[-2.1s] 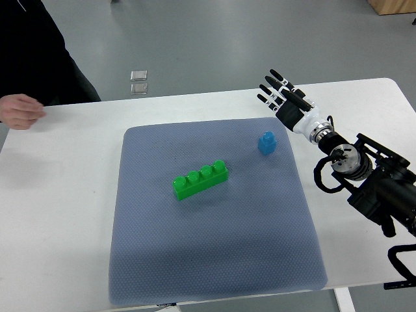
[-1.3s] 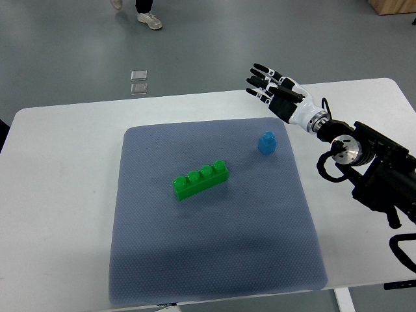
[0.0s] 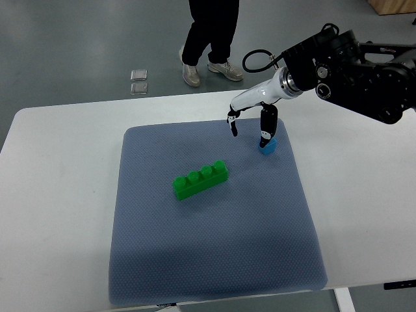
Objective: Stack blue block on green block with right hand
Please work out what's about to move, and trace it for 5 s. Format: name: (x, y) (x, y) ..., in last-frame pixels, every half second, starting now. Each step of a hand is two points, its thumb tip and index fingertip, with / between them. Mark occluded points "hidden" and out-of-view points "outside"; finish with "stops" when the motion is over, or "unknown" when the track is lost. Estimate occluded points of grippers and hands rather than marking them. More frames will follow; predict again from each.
blue block: (267, 143) (267, 143) (266, 143) (266, 143) (266, 143) (266, 143) (266, 143) (266, 142) (266, 142) (266, 142) (262, 135)
right robot hand: (262, 147)/(235, 136) (271, 153)/(250, 142) (270, 153)/(252, 140) (268, 153)/(252, 139) (268, 153)/(252, 140) (265, 150)/(252, 140) (265, 148)/(253, 140) (265, 146)/(254, 139) (265, 148)/(254, 141) (265, 150)/(254, 143) (260, 141)/(249, 136)

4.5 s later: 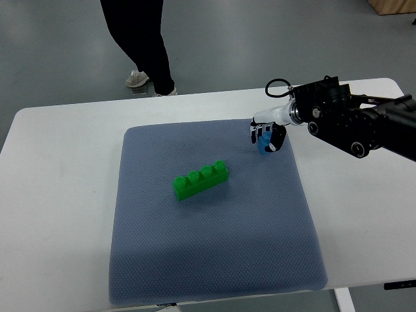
blue block: (266, 142) (262, 134) (258, 127) (216, 120) (153, 136) (173, 137) (196, 144) (203, 156) (202, 162) (205, 162) (207, 164)
right robot hand: (265, 150)/(254, 143) (260, 141)/(249, 136) (254, 133)/(244, 128) (214, 126)/(200, 123) (151, 144)/(134, 142) (170, 144)/(157, 139) (193, 151)/(181, 144) (199, 162)/(188, 156) (199, 168)/(188, 163) (202, 169)/(190, 163) (203, 171)/(191, 166)

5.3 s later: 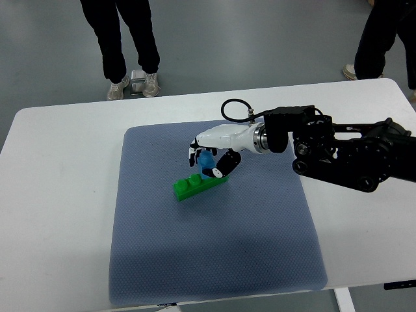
blue block: (207, 165) (203, 155) (205, 158) (206, 161) (207, 163) (208, 163) (209, 164) (206, 167) stops
right robot hand: (203, 172)/(192, 166) (200, 162)/(188, 156) (201, 164)/(189, 159) (202, 167)/(191, 162) (203, 169)/(192, 164) (204, 170)/(193, 164) (205, 170)/(194, 164) (202, 174)/(191, 167) stops

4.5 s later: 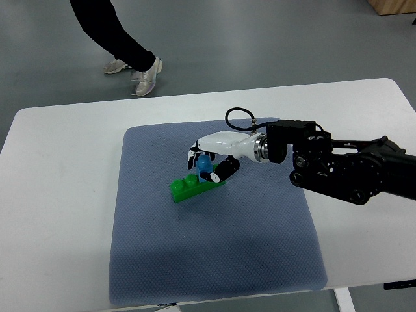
right robot hand: (200, 175)/(190, 169) (199, 174)/(189, 167) (198, 173)/(188, 166) (197, 172)/(187, 164) (196, 173)/(187, 165) (196, 175)/(186, 166) (195, 176)/(185, 167) (196, 177)/(186, 168) (195, 179)/(186, 169) (199, 184)/(187, 170) (200, 181)/(188, 164)

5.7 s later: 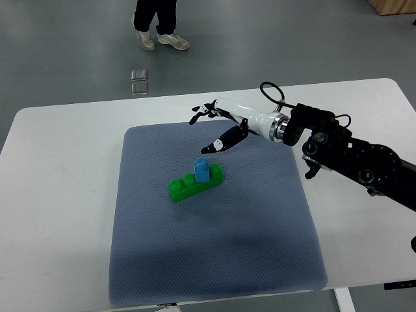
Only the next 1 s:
right robot hand: (202, 151)/(190, 123) (269, 87)/(243, 67) (288, 85)/(278, 68)

